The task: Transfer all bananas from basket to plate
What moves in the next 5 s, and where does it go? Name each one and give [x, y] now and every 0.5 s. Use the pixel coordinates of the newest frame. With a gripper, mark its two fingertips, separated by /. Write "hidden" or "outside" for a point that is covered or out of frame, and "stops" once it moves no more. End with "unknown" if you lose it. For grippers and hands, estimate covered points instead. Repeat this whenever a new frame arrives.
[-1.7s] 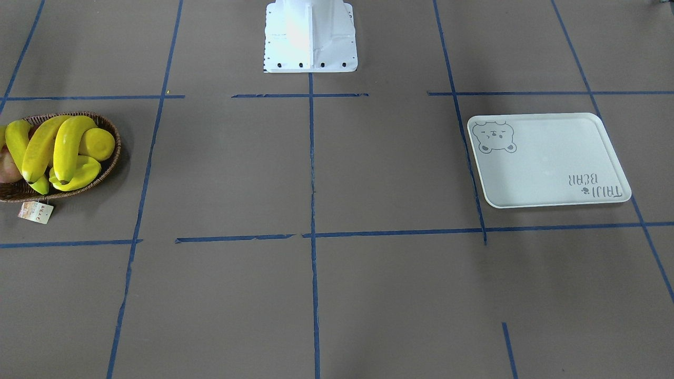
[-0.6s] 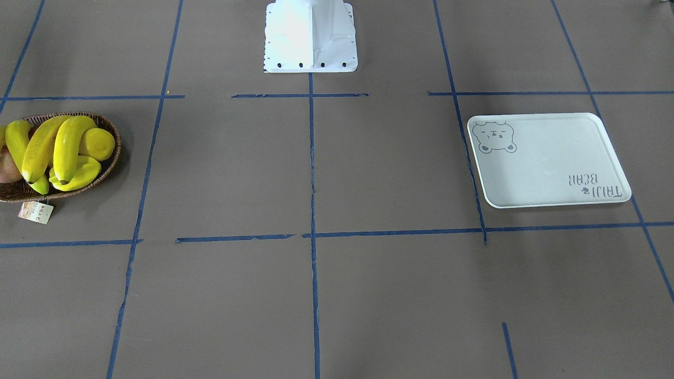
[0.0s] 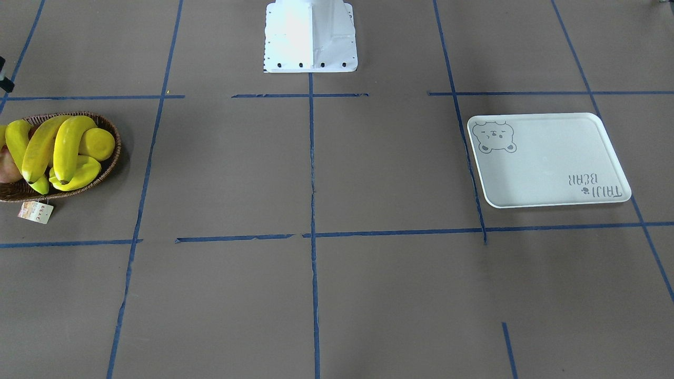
bright yellow banana: [68, 146] [68, 146] [68, 146] [68, 146] [67, 145] [67, 143] [68, 142] [66, 138] [68, 130] [112, 135] [174, 133]
robot's right gripper: [11, 90]/outside [75, 100]/[35, 105] [92, 108]/[53, 111] [95, 115]/[60, 118] [98, 122]/[68, 124] [99, 123]/[70, 126] [94, 120]/[77, 122] [92, 115]/[75, 117] [87, 102]/[71, 105] [119, 100]/[104, 107] [202, 106]/[187, 113]

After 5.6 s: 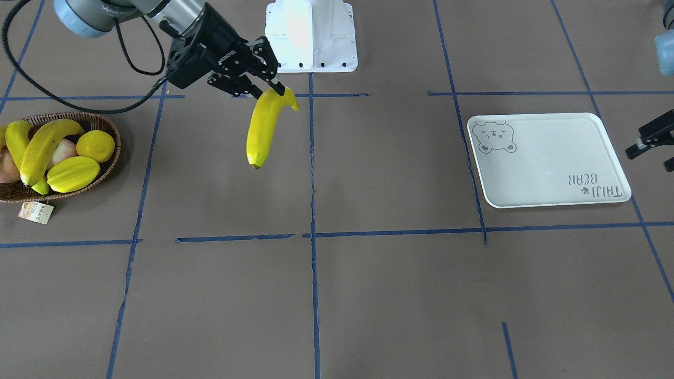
bright yellow banana: [264, 124] [289, 120] [314, 115] [333, 112] [333, 112] [334, 113] [339, 116] [345, 119] [404, 147] [478, 159] [559, 163]
robot's left gripper: [638, 173]/[603, 160] [526, 175]/[495, 164] [443, 158]/[411, 148] [373, 139]/[341, 128] [345, 128]/[314, 116] [336, 125]/[315, 117] [332, 123]/[318, 117] [341, 129]/[327, 123] [383, 153]/[370, 150] [489, 182]/[480, 185] [559, 174]/[553, 181]
robot's right gripper: [295, 89]/[280, 98] [332, 84]/[319, 93] [345, 82]/[331, 92] [350, 82]/[337, 92] [351, 82]/[337, 92] [350, 82]/[337, 92] [351, 83]/[334, 95] [351, 79]/[320, 100] [332, 95]/[297, 110] [299, 110]/[260, 115] [237, 128]/[192, 127]

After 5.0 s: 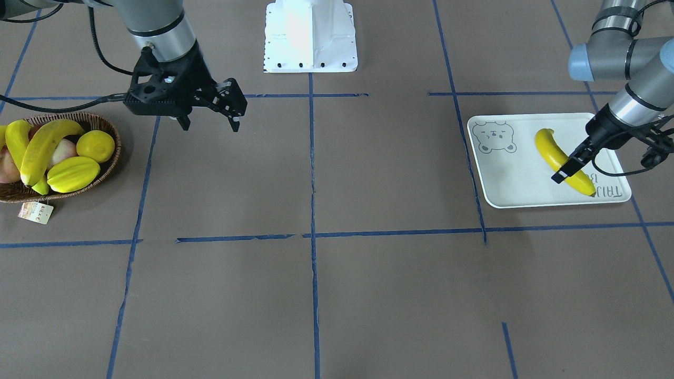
bright yellow banana: [561, 163] [576, 162] [590, 162] [597, 163] [597, 167] stops
robot's left gripper: [560, 174]/[554, 181] [586, 166]/[579, 174] [592, 167]/[584, 174] [605, 174]/[597, 181] [628, 173]/[610, 187] [642, 168]/[620, 177] [637, 170]/[612, 174] [635, 171]/[610, 174] stops
robot's right gripper: [235, 128]/[190, 128] [194, 130]/[145, 130] [191, 127]/[143, 128] [192, 127]/[143, 128] [189, 126]/[140, 126] [160, 113]/[111, 116] [109, 103]/[63, 106] [74, 120]/[33, 117] [70, 133]/[34, 125] [70, 133]/[34, 125] [73, 134]/[44, 128]

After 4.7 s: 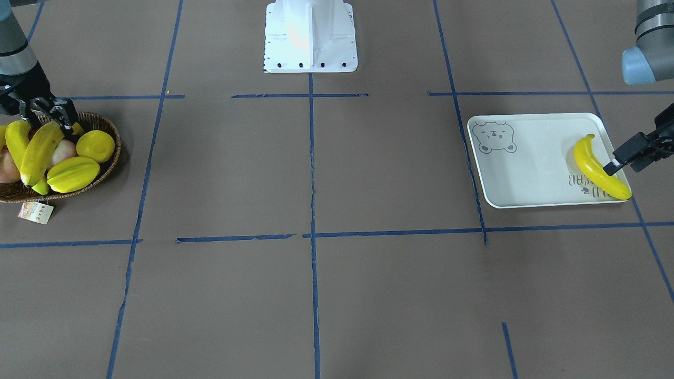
darker yellow banana: [40, 148] [41, 150] [48, 141] [56, 131] [98, 124] [197, 124] [284, 124] [303, 127] [323, 130] [336, 133] [339, 133]
robot's left gripper: [632, 170]/[607, 173] [632, 170]/[606, 173] [631, 170]/[606, 173] [629, 170]/[604, 173] [597, 179]/[572, 180] [529, 185]/[505, 185] [456, 169]/[429, 166] [396, 151]/[366, 147] [355, 144]/[324, 141] [344, 142]/[318, 140] [335, 143]/[323, 142]
robot's right gripper: [71, 134]/[39, 127] [71, 134]/[50, 130] [69, 125]/[53, 122] [76, 104]/[61, 104] [124, 112]/[110, 116] [230, 109]/[216, 114] [303, 100]/[289, 106] [340, 109]/[326, 115] [347, 110]/[332, 116] stops

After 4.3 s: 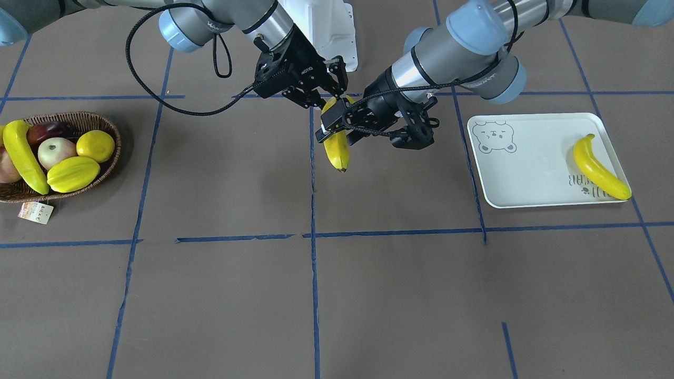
darker yellow banana: [335, 133] [338, 133] [340, 133] [354, 139] [410, 161] [483, 168] [547, 174] [560, 173] [573, 173] [579, 173] [579, 173]
robot's left gripper: [347, 142]/[318, 139] [336, 143]/[322, 142] [336, 143]/[324, 142] [347, 147]/[336, 147] [416, 179]/[408, 182] [502, 196]/[496, 203] [565, 182]/[560, 190] [588, 183]/[584, 191] [597, 182]/[589, 193] [622, 169]/[607, 189] [610, 165]/[591, 179]
robot's right gripper: [348, 109]/[333, 115] [348, 108]/[334, 114] [352, 104]/[325, 116] [343, 113]/[307, 125] [311, 120]/[272, 126] [263, 140]/[221, 139] [219, 147]/[173, 146] [213, 145]/[167, 145] [214, 144]/[167, 144] [208, 146]/[162, 145] [170, 144]/[121, 145]

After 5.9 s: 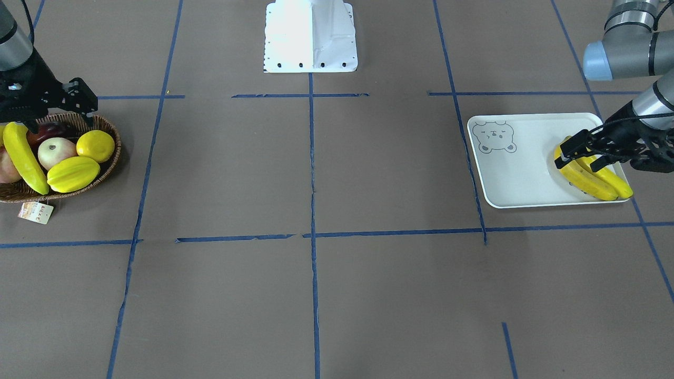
robot's left gripper: [590, 169]/[557, 166] [589, 171]/[555, 167] [589, 171]/[556, 167] [589, 171]/[556, 167] [589, 171]/[556, 167] [589, 171]/[556, 167] [589, 171]/[556, 168] [589, 171]/[556, 168] [589, 171]/[556, 168] [584, 173]/[551, 169] [548, 180]/[516, 175]
robot's right gripper: [93, 124]/[42, 130] [57, 126]/[8, 135] [16, 129]/outside [6, 140]/outside [4, 142]/outside [2, 143]/outside outside outside outside outside [55, 125]/[37, 132]

